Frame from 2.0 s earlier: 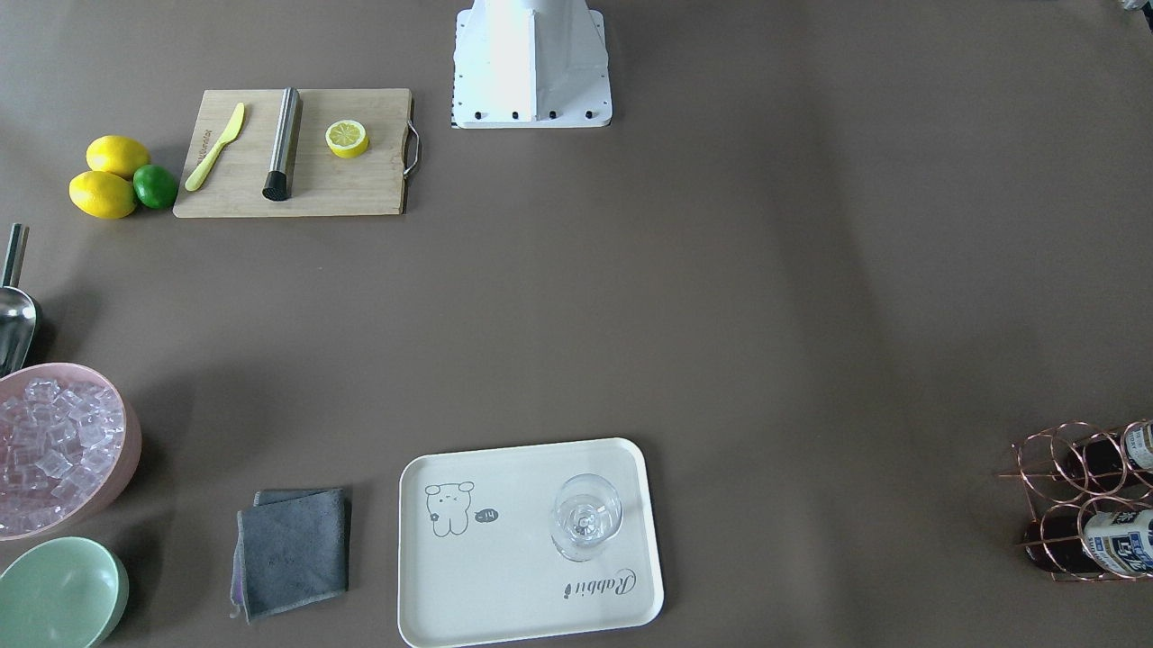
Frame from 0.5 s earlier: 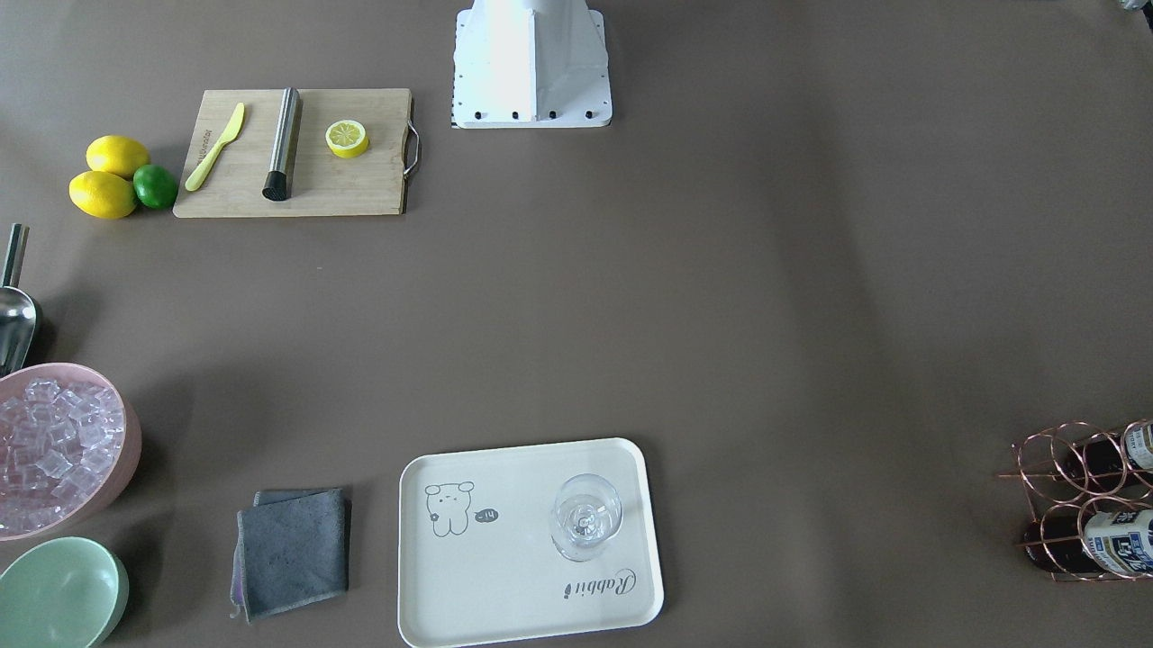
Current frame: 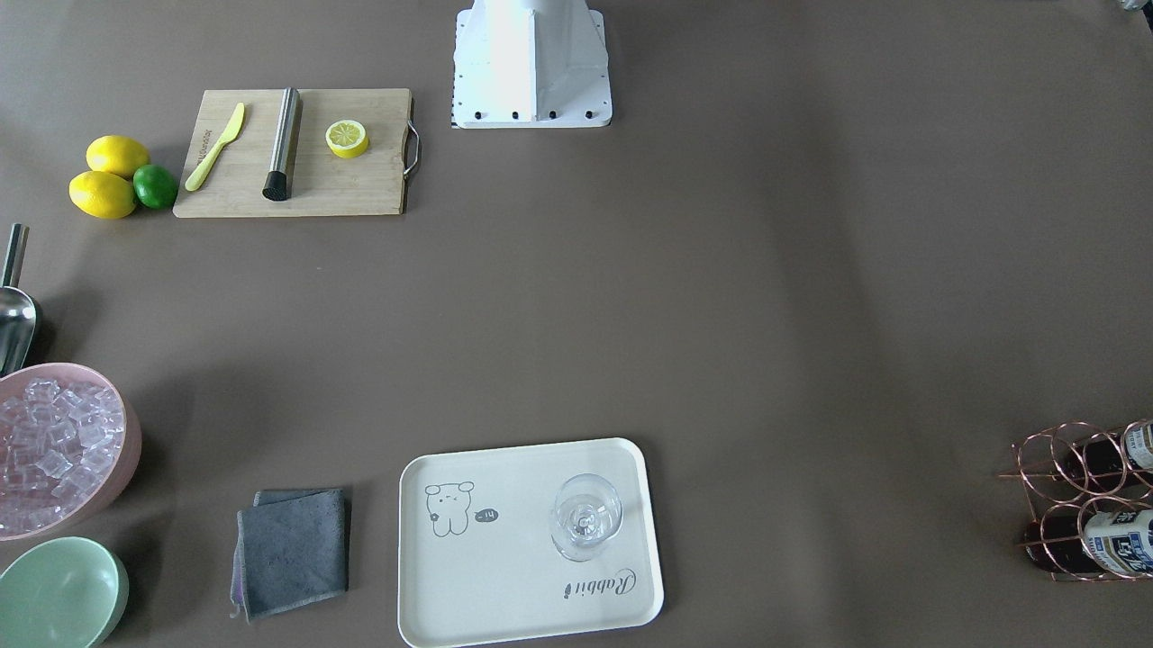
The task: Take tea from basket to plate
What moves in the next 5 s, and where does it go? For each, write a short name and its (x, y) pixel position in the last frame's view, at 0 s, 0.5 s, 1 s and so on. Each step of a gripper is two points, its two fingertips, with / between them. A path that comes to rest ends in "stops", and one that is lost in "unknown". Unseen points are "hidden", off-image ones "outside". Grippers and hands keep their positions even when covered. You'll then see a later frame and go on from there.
copper wire basket: (1103, 500) (1103, 500) (1103, 500) (1103, 500) (1103, 500) (1103, 500) (1103, 500) (1103, 500) (1103, 498) (1103, 485) (1104, 472)
white-capped tea bottle: (1106, 542) (1106, 542) (1106, 542) (1106, 542) (1106, 542) (1106, 542) (1106, 542) (1106, 542) (1106, 540) (1108, 529) (1109, 518)
white-capped tea bottle: (1131, 452) (1131, 452) (1131, 452) (1131, 452) (1131, 452) (1131, 452) (1131, 452) (1131, 452) (1132, 450) (1133, 436) (1135, 422)
robot's right gripper: outside outside outside outside (15, 224)/outside (71, 231)/(26, 302) (117, 274)/(74, 350) (212, 285)/(172, 353) (313, 232)/(278, 300) (368, 202)/(342, 273) (393, 187)/(372, 260)

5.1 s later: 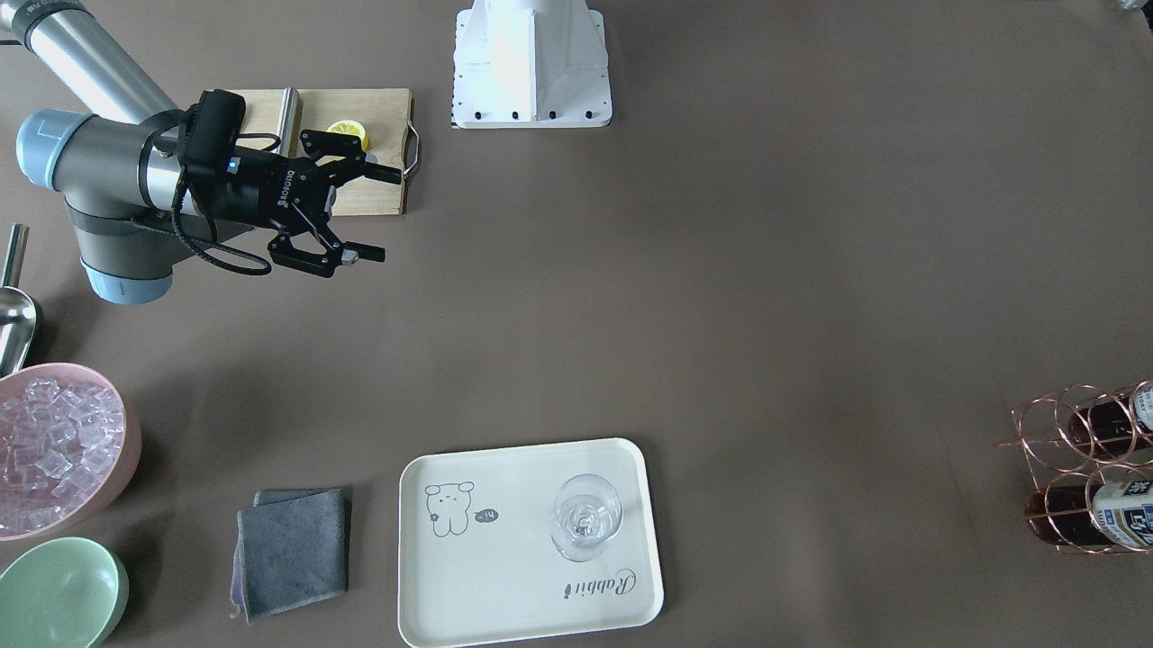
copper wire basket: (1104, 468) (983, 379) (863, 289) (743, 202) (677, 218) (611, 233) (548, 248) (547, 243) stops
white-capped tea bottle: (1110, 515) (973, 425) (835, 336) (699, 249) (626, 258) (553, 268) (483, 277) (482, 273) stops
white-capped tea bottle: (1135, 418) (1006, 330) (877, 242) (750, 157) (681, 174) (612, 191) (546, 207) (544, 203) stops
white-capped tea bottle: hidden hidden hidden (840, 213) (766, 228) (692, 244) (622, 259) (620, 254) stops
robot's left gripper: outside outside (1058, 122)/(1080, 136) (813, 110)/(827, 124) (650, 129)/(658, 144) (581, 140)/(587, 155) (544, 145)/(548, 159) (534, 148)/(538, 162) (537, 147)/(541, 160) stops
robot's right gripper: (401, 181)/(385, 253) (400, 168)/(391, 238) (396, 167)/(387, 238) (391, 169)/(382, 240) (388, 169)/(378, 240) (385, 169)/(375, 240) (385, 170)/(374, 241) (386, 170)/(376, 241) (412, 163)/(405, 233) (440, 185)/(429, 255) (481, 189)/(469, 258)

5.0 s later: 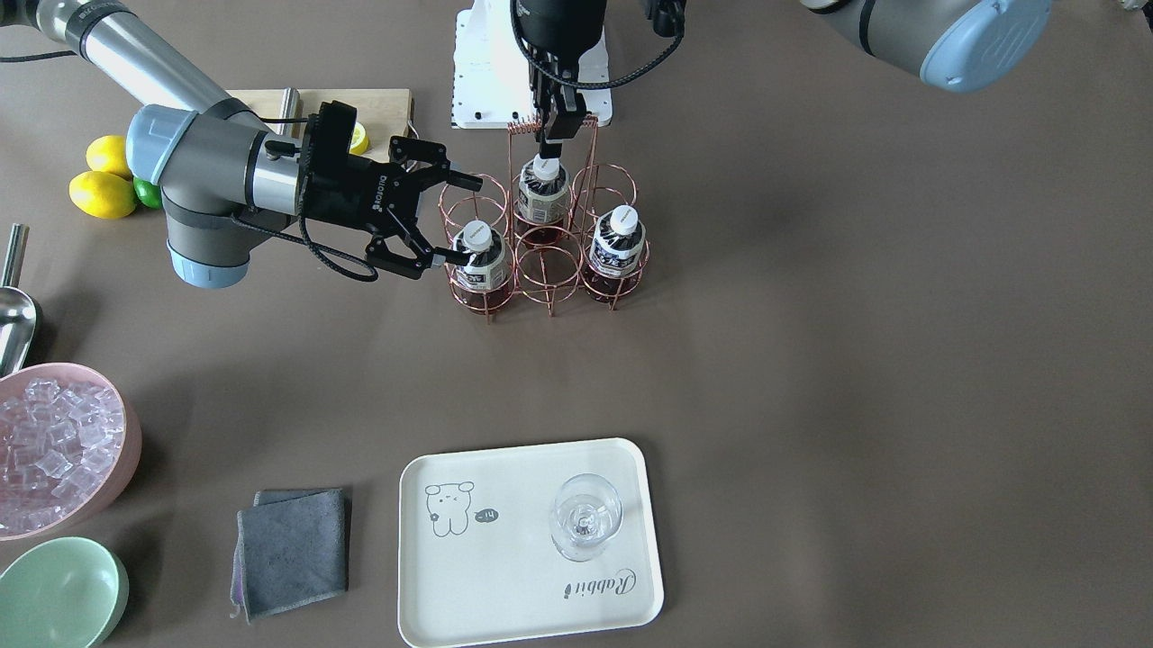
copper wire basket: (544, 238) (545, 238) (546, 238) (546, 238) (546, 238) (546, 238) (546, 238) (547, 238) (549, 239) (597, 252) (740, 290)
white-capped tea bottle: (479, 265) (479, 265) (479, 266) (479, 266) (479, 266) (480, 259) (480, 252) (459, 242) (438, 233) (429, 254) (448, 335)
white-capped tea bottle: (542, 198) (542, 198) (542, 198) (543, 198) (544, 198) (543, 198) (542, 198) (546, 199) (550, 201) (602, 214) (750, 249)
white-capped tea bottle: (616, 250) (617, 250) (618, 250) (618, 250) (618, 250) (618, 249) (618, 249) (621, 254) (625, 259) (678, 276) (832, 316)
robot's left gripper: (545, 148)/(549, 162) (547, 150)/(551, 163) (549, 150)/(553, 164) (550, 151)/(554, 165) (550, 152)/(555, 165) (549, 150)/(554, 164) (549, 150)/(553, 164) (550, 151)/(554, 165) (552, 151)/(557, 164) (604, 135)/(610, 149) (726, 148)/(733, 163)
robot's right gripper: (482, 189)/(470, 258) (490, 192)/(478, 260) (489, 205)/(476, 265) (493, 220)/(485, 256) (497, 222)/(490, 254) (490, 230)/(484, 255) (495, 210)/(489, 235) (497, 145)/(491, 173) (461, 99)/(451, 130) (433, 208)/(412, 239) (488, 370)/(462, 401)

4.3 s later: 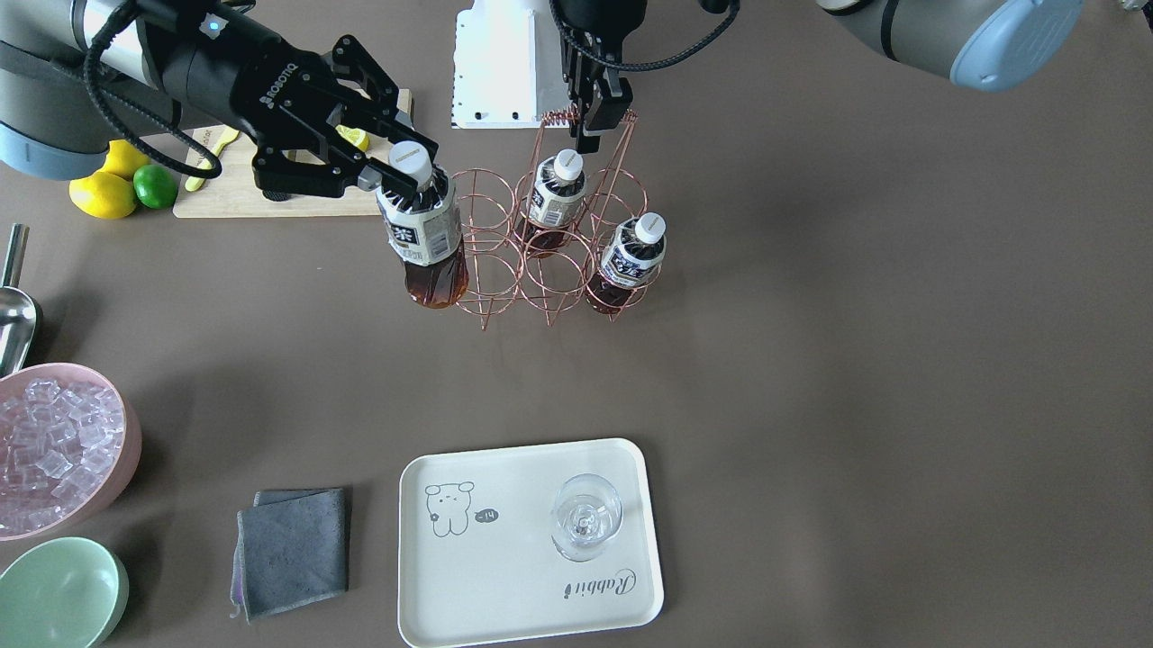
copper wire basket: (550, 239) (692, 277) (835, 316) (976, 354) (1047, 416) (1110, 471) (1113, 484) (1115, 493) stops
white-capped tea bottle: (423, 227) (442, 308) (460, 389) (477, 468) (472, 468) (466, 468) (459, 472) (454, 476) stops
white-capped tea bottle: (553, 202) (701, 237) (848, 273) (994, 309) (1071, 373) (1139, 430) (1142, 439) stops
white-capped tea bottle: (627, 263) (781, 303) (934, 343) (1085, 382) hidden hidden hidden hidden hidden hidden hidden
robot's left gripper: (579, 143)/(584, 157) (677, 136)/(684, 151) (851, 183)/(859, 199) (1116, 273)/(1129, 293) outside outside outside outside outside outside outside
robot's right gripper: (435, 154)/(418, 184) (475, 320)/(450, 352) (488, 429)/(463, 458) (491, 432)/(468, 457) (484, 430)/(462, 453) (478, 429)/(456, 452) (484, 409)/(439, 458) (483, 378)/(424, 441) (469, 355)/(413, 416) (471, 350)/(416, 414) (418, 349)/(364, 428)

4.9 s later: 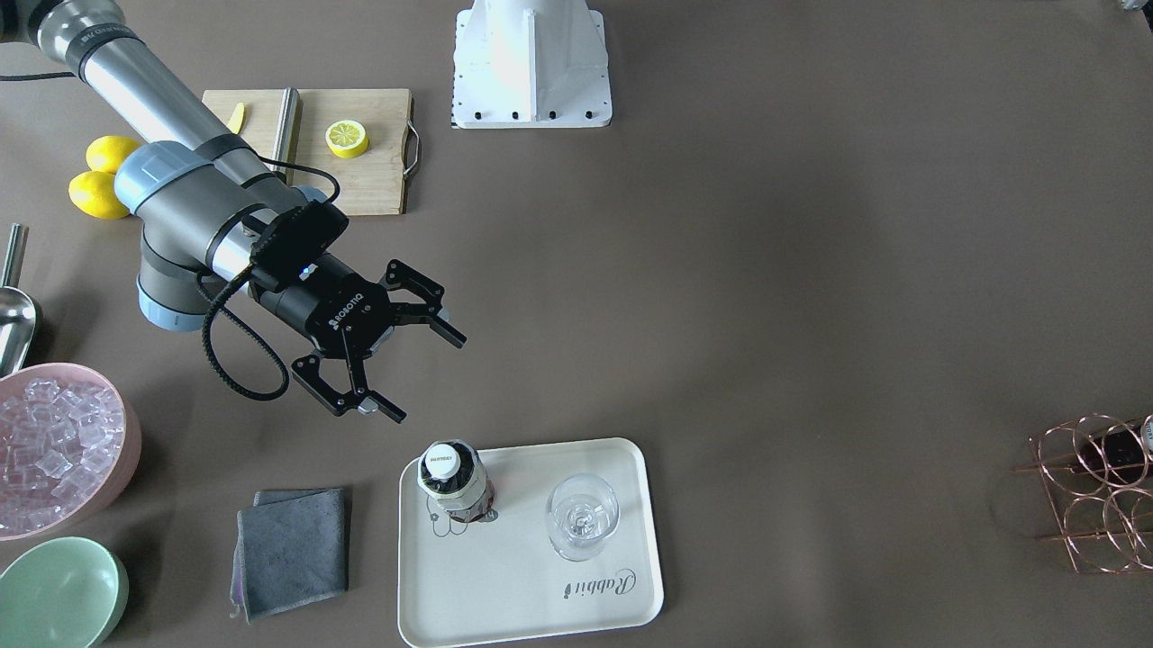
robot's right gripper: (440, 350)/(385, 425) (314, 340)/(265, 423) (185, 288)/(140, 356) (120, 186)/(76, 231) (41, 146)/outside outside outside outside outside outside outside

